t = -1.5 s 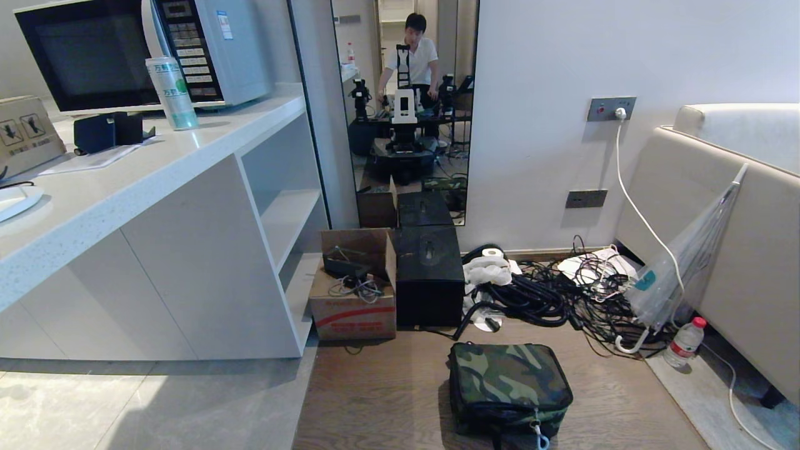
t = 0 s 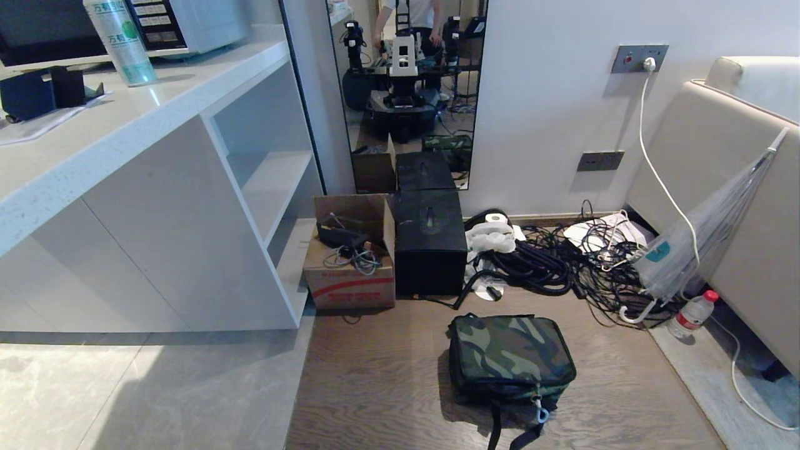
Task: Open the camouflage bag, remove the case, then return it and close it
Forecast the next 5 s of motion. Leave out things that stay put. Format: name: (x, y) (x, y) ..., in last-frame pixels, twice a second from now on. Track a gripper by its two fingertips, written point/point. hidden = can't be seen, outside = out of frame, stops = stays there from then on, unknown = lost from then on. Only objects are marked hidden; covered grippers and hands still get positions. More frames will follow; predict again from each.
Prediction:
camouflage bag: (510, 360) (512, 341) (516, 323) (520, 307) (521, 303) (522, 301) (522, 301) (524, 297) (530, 284) (536, 270) (544, 257)

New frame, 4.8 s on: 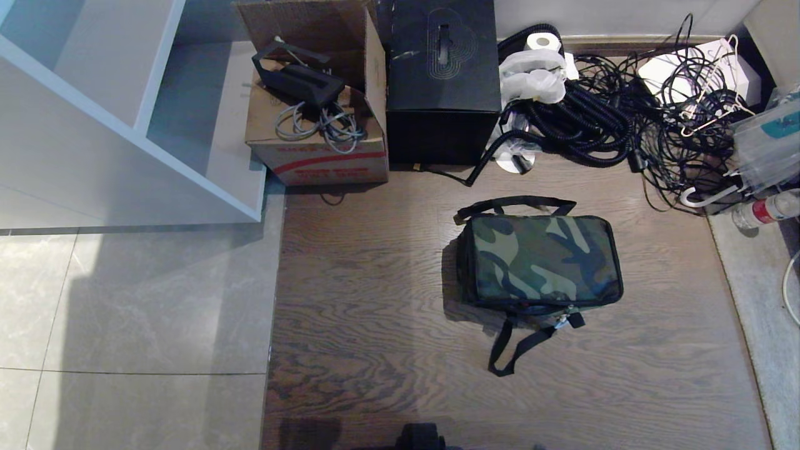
camouflage bag: (540, 262) (551, 248) (561, 237) stops
robot's right gripper: outside outside outside outside outside outside (690, 354)/(691, 354) (617, 315)/(626, 315) (586, 331)/(619, 325) (565, 340)/(602, 331) (555, 330)/(594, 321)

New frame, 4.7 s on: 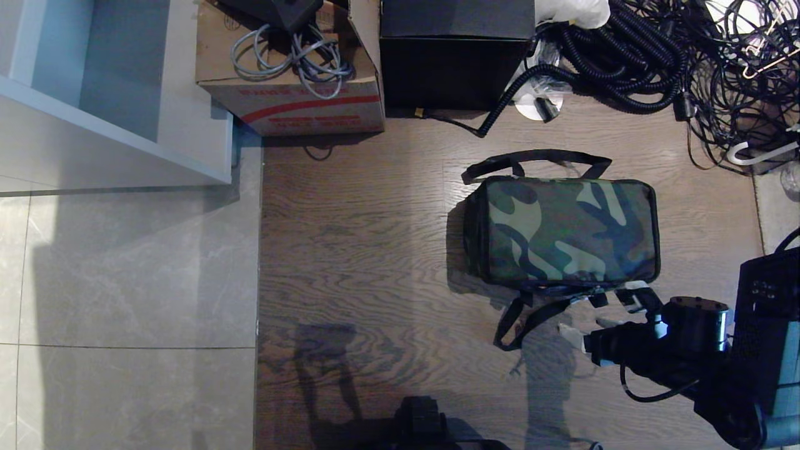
robot's right gripper: (558, 335)/(597, 326) (554, 320)/(593, 314) (552, 308)/(593, 299) (554, 312)/(595, 301) (563, 310)/(590, 303) (575, 304)/(576, 304) (580, 330)/(581, 330) (602, 323)/(602, 322) (580, 339)/(601, 327) (567, 314)/(599, 303) (564, 303)/(599, 295)

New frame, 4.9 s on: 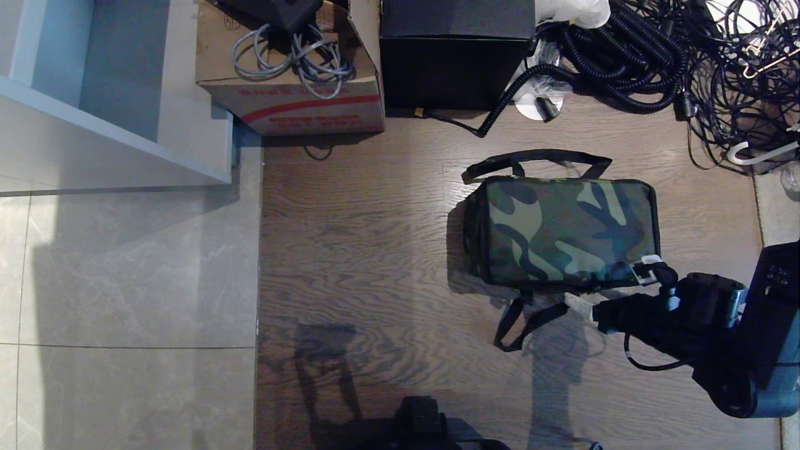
robot's right gripper: (564, 303)/(599, 295) (565, 315)/(599, 310) (563, 325)/(599, 313) (560, 311)/(597, 300) (563, 300)/(596, 296) (579, 298)/(580, 298) (581, 310)/(582, 310) (584, 315)/(585, 315) (600, 324)/(601, 324) (640, 344)/(641, 344) (645, 337)/(645, 337)

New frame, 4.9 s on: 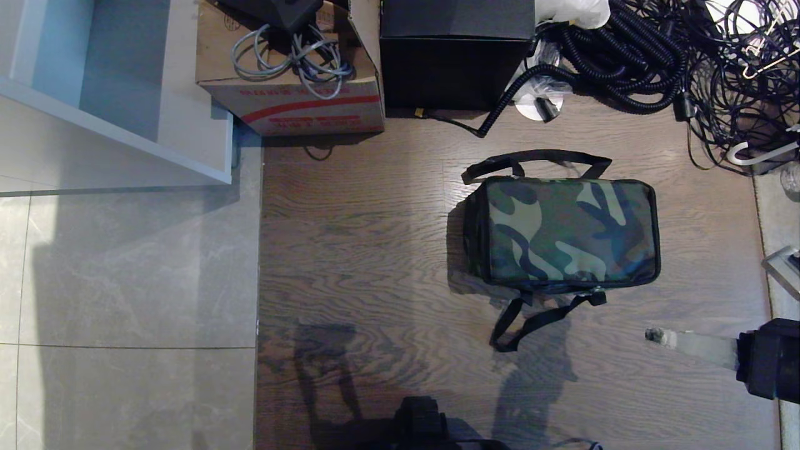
camouflage bag: (564, 234) (554, 245) (542, 260) (535, 275) (530, 286) stops
robot's right gripper: (645, 339)/(645, 339) (643, 336)/(643, 336) (641, 337)/(641, 337) (641, 340)/(641, 340) (639, 344)/(639, 344) (628, 344)/(629, 344) (617, 328)/(618, 328) (619, 328)/(620, 328) (636, 401)/(637, 400) (693, 431)/(693, 430) (654, 266)/(655, 266)

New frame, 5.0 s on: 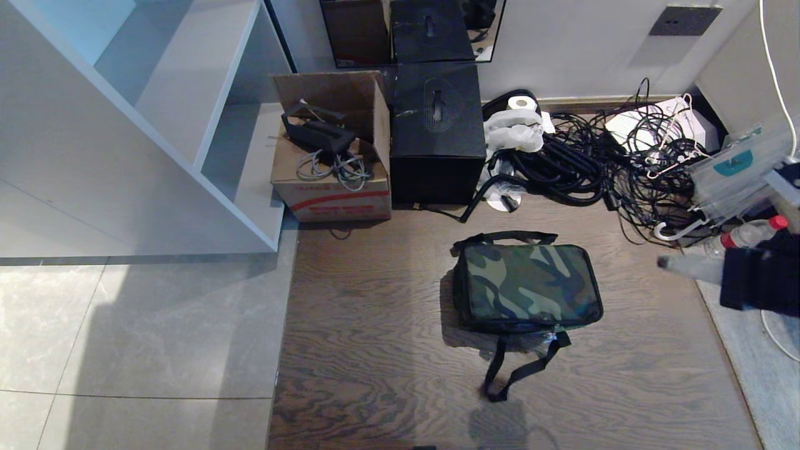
robot's right gripper: (654, 266)/(655, 266) (615, 270)/(616, 270) (626, 342)/(627, 342) (588, 349)/(608, 344) (556, 346)/(587, 336) (546, 341)/(583, 332) (551, 349)/(592, 340) (572, 352)/(613, 342) (639, 390)/(682, 372) outside/(712, 441) outside/(712, 435)

